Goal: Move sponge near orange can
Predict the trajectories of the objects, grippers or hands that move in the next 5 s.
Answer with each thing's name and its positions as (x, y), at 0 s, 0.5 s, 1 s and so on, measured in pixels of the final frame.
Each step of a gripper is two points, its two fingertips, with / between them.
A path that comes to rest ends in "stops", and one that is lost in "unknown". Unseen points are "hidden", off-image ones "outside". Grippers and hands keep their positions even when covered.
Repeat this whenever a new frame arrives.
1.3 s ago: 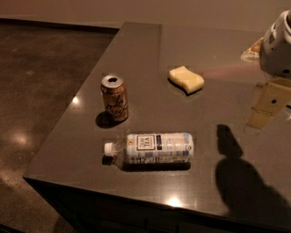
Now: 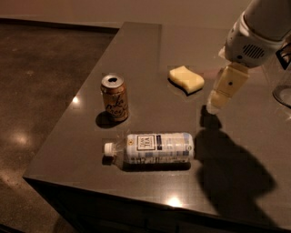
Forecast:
yellow sponge: (186, 80) (186, 80) (186, 80) (186, 80) (186, 80) (186, 80) (184, 81) (171, 88) (160, 96) (154, 101) (151, 103)
robot gripper: (211, 111)/(221, 75) (193, 102)/(204, 71) (183, 95)/(196, 68) (179, 91)/(193, 67) (180, 92)/(194, 69) (182, 91)/(193, 74) (183, 90)/(188, 80) (173, 98)/(176, 87) (163, 106)/(165, 95) (159, 109)/(161, 99) (156, 111)/(158, 101)

